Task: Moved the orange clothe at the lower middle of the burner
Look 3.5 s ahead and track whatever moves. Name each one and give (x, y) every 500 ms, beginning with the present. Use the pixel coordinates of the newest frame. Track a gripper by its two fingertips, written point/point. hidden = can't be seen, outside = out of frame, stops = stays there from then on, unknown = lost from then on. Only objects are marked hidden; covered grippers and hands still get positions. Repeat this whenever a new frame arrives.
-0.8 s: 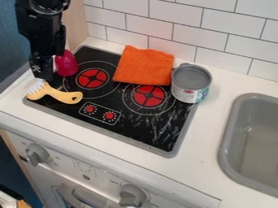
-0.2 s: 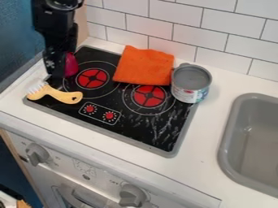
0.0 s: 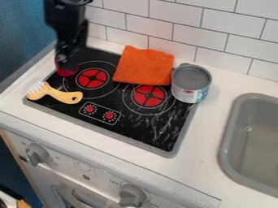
orange cloth: (145, 67) (145, 67) (144, 67) (144, 68) (137, 80) (128, 95) (125, 110) (129, 125)
black robot gripper: (67, 71)/(73, 70) (102, 69)/(108, 68) (123, 70)/(129, 70) (123, 79)/(129, 78) (122, 94)/(128, 94) (120, 112)/(126, 111) (122, 130)/(128, 129) (132, 148)/(138, 148)

